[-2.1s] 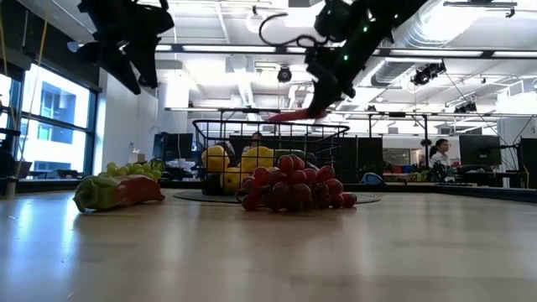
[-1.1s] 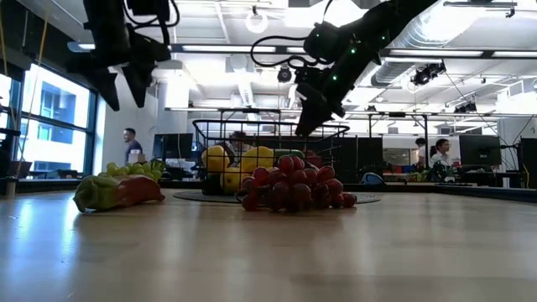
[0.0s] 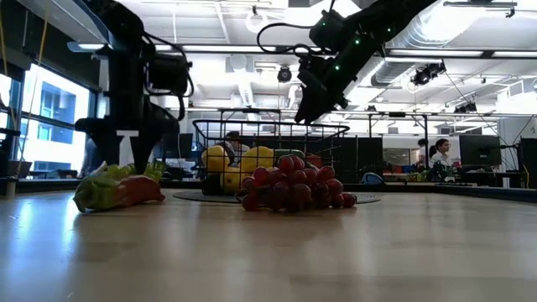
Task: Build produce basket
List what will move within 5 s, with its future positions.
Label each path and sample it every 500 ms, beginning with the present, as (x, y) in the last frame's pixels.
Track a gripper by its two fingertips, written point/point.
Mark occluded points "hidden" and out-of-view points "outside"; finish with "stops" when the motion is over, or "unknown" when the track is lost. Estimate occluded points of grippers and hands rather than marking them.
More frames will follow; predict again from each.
green grape bunch: (133, 175) (130, 174) (143, 160) (175, 123) (209, 75) (239, 89) (239, 122) (234, 137) (233, 143) stops
robot's left gripper: (118, 171)/(140, 173) (117, 185)/(137, 190) (132, 171)/(138, 172) (161, 120)/(165, 120) (203, 81)/(206, 79) (233, 96)/(236, 94) (232, 126)/(236, 124) (223, 136)/(232, 133) (222, 139)/(236, 132) (222, 136)/(236, 129) (220, 111)/(233, 103)
robot's right gripper: (296, 121)/(304, 124) (296, 121)/(304, 124) (296, 121)/(304, 124) (296, 121)/(304, 124) (299, 119)/(308, 121) (304, 108)/(314, 110) (305, 109)/(315, 111) (309, 113)/(318, 114) (310, 114)/(320, 115) (311, 116)/(321, 117) (301, 109)/(307, 114)

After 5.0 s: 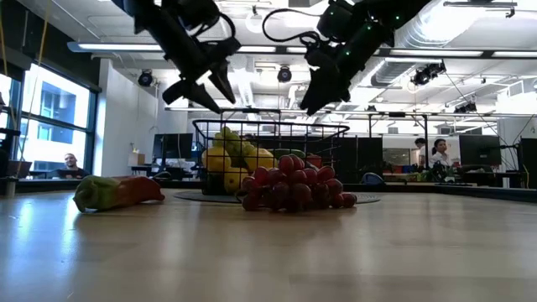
red grape bunch: (295, 185) (295, 185) (295, 185) (295, 185) (295, 185) (295, 185) (295, 178) (287, 144) (278, 100) (293, 84) (302, 89)
robot's left gripper: (220, 111)/(233, 103) (190, 98)/(202, 91) (162, 93)/(172, 87) (148, 92)/(155, 85) stops
robot's right gripper: (301, 109)/(307, 114) (285, 85)/(290, 94) (298, 66)/(292, 80) (314, 93)/(294, 103) (304, 155)/(283, 157) (311, 197)/(294, 196) (306, 192)/(305, 192) (289, 159)/(289, 159) (263, 80)/(264, 80) (291, 57)/(291, 57) (298, 85)/(298, 85)

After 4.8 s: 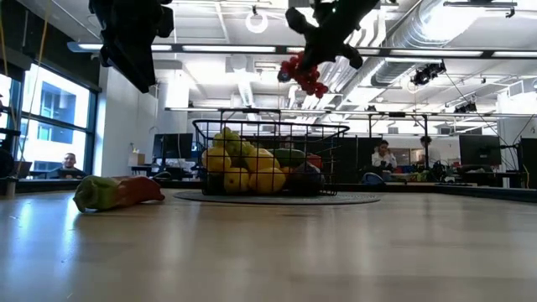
red grape bunch: (302, 75) (302, 112) (302, 133) (307, 148) stops
red and green pepper: (118, 192) (118, 192) (118, 192) (118, 192) (118, 192) (118, 192) (118, 192) (118, 192) (118, 192) (121, 185) (129, 168)
robot's left gripper: (148, 92)/(153, 86) (148, 92)/(154, 86) (147, 92)/(154, 86) (146, 93)/(155, 85) (141, 94)/(159, 84) (126, 98)/(149, 85) (133, 95)/(157, 79) (115, 131)/(144, 119) (116, 164)/(151, 157) (111, 201)/(147, 201) (120, 204)/(134, 204)
robot's right gripper: (299, 70)/(299, 70) (297, 108)/(297, 108) (297, 129)/(297, 129) (297, 133)/(304, 135) (301, 116)/(311, 119) (303, 99)/(312, 102) (297, 97)/(306, 104) (305, 100)/(313, 108) stops

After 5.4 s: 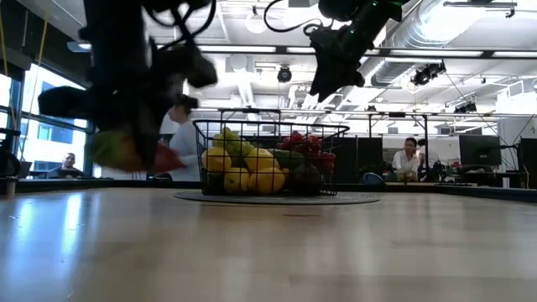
red and green pepper: (135, 154) (197, 78) (228, 66) (240, 87) (248, 113) (252, 132) (254, 136) stops
robot's left gripper: (139, 171)/(151, 168) (204, 87)/(214, 81) (229, 74)/(234, 71) (242, 80)/(243, 80) (247, 118)/(246, 120) (251, 128)/(250, 132) (244, 121)/(244, 128) (231, 88)/(234, 92) (193, 66)/(199, 58) (134, 57)/(135, 40) outside
robot's right gripper: (311, 96)/(318, 101) (310, 94)/(316, 99) (308, 93)/(317, 100) (315, 98)/(326, 105) (320, 98)/(333, 104) (319, 96)/(333, 102) (321, 97)/(334, 103) (320, 96)/(333, 103) (317, 94)/(332, 103) (315, 87)/(330, 99) (315, 83)/(329, 97)

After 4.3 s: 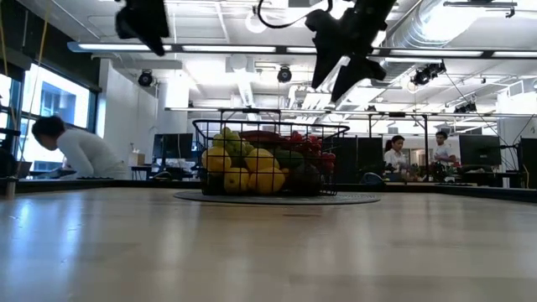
robot's left gripper: (164, 56)/(169, 41) (63, 56)/(62, 33) outside outside outside outside outside outside outside outside (99, 135)/(91, 130)
robot's right gripper: (315, 89)/(331, 100) (315, 85)/(329, 97) (316, 83)/(329, 96) (317, 83)/(328, 96) (317, 83)/(328, 96) (318, 84)/(329, 97) (319, 84)/(330, 97) (319, 85)/(330, 97) (322, 85)/(334, 98) (318, 82)/(329, 96) (308, 82)/(322, 95)

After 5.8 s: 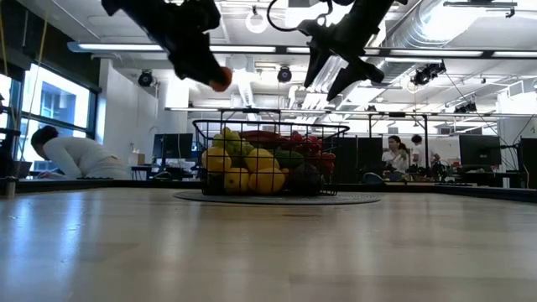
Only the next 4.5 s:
small peach: (220, 79) (237, 101) (247, 115) (266, 153) stops
robot's left gripper: (225, 88)/(227, 85) (242, 108)/(243, 105) (250, 123)/(252, 121) (248, 122)/(252, 121) (249, 82)/(253, 79) (232, 42)/(236, 35) (221, 41)/(226, 34) (221, 42)/(225, 35) (220, 44)/(223, 37) (213, 32)/(216, 24)
robot's right gripper: (306, 88)/(326, 100) (308, 89)/(328, 100) (309, 90)/(329, 100) (313, 93)/(333, 102) (321, 119)/(341, 125) (329, 140)/(341, 143) (334, 145)/(335, 145) (336, 144)/(337, 145) (328, 141)/(341, 144) (324, 129)/(339, 132)

